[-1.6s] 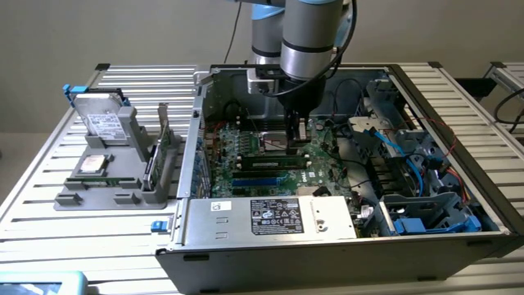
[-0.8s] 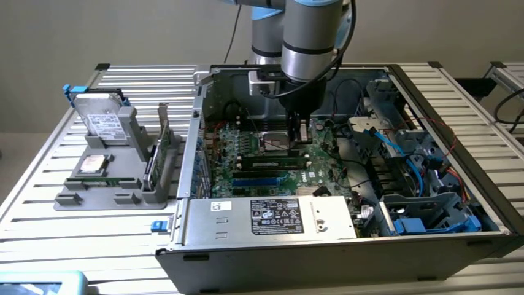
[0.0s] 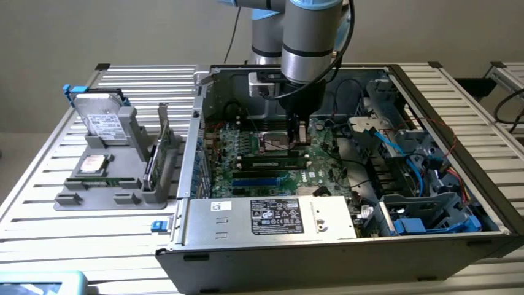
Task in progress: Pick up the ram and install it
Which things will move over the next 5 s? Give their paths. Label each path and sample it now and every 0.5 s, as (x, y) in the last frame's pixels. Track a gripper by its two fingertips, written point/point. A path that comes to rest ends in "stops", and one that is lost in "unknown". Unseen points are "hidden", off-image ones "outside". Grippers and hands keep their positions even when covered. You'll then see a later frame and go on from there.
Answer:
gripper: (292, 156)/(292, 156) (292, 156)/(292, 156) (292, 157)/(292, 157) (292, 157)/(292, 157) (292, 157)/(292, 157) (292, 158)/(292, 158) (291, 158)/(291, 159) (291, 159)/(291, 159) (289, 156)/(289, 156) (283, 156)/(283, 156) (274, 156)/(274, 156)

